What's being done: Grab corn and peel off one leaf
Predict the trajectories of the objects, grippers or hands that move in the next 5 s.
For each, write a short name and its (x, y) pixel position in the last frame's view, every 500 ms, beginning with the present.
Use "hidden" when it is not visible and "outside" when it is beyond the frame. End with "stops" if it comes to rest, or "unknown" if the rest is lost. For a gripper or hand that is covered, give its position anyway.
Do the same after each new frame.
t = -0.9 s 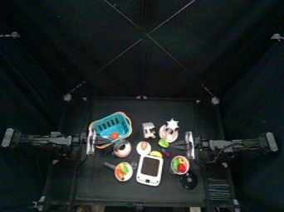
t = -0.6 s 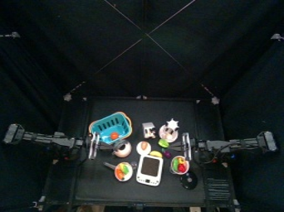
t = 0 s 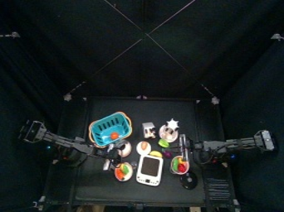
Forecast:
yellow toy corn cob: (124, 168) (124, 168) hidden hidden hidden hidden hidden (144, 162) (148, 160) (149, 156) (149, 156)
green corn leaf: (126, 170) (126, 170) hidden hidden hidden hidden hidden (145, 162) (149, 160) (150, 156) (150, 156)
robot's left gripper: (121, 162) (123, 166) (123, 170) (124, 170) (124, 170) (126, 171) (133, 168) (139, 162) (144, 159) (147, 156) (147, 156)
robot's right gripper: (170, 150) (170, 150) (170, 150) (170, 150) (170, 150) (170, 150) (169, 151) (163, 158) (157, 160) (156, 156) (156, 153)

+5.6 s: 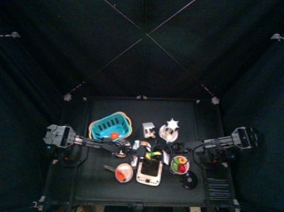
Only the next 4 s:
green corn leaf: (151, 155) (151, 156) (152, 156) (152, 155) (152, 155) (153, 154) (155, 154) (157, 153) (159, 153)
robot's right gripper: (154, 154) (155, 154) (155, 153) (155, 153) (155, 153) (155, 153) (157, 151) (160, 150) (161, 150)

